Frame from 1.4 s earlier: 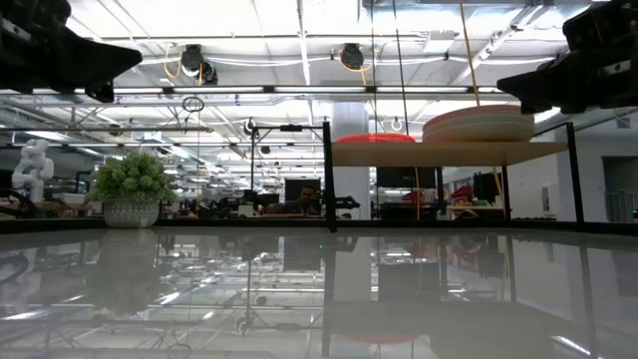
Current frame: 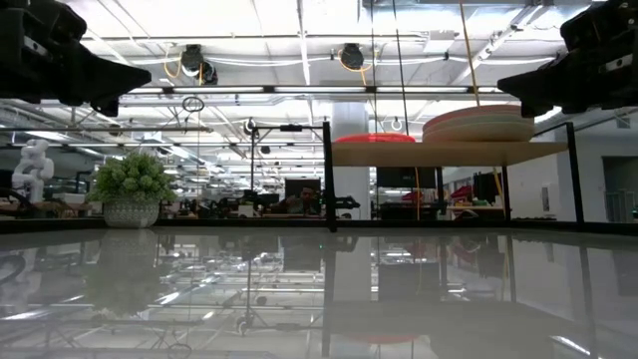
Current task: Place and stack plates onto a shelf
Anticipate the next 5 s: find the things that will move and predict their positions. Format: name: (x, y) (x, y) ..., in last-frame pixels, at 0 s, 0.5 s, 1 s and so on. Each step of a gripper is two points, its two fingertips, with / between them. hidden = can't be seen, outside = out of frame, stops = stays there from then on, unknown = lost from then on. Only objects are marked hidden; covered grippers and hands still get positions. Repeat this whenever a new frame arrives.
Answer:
robot's right gripper: (502, 102)/(502, 102) (504, 101)/(504, 101) (501, 89)/(501, 89) (501, 67)/(501, 67) (501, 66)/(501, 66) (501, 66)/(501, 66) (501, 69)/(501, 69) (502, 86)/(502, 86) (501, 77)/(501, 77) stops

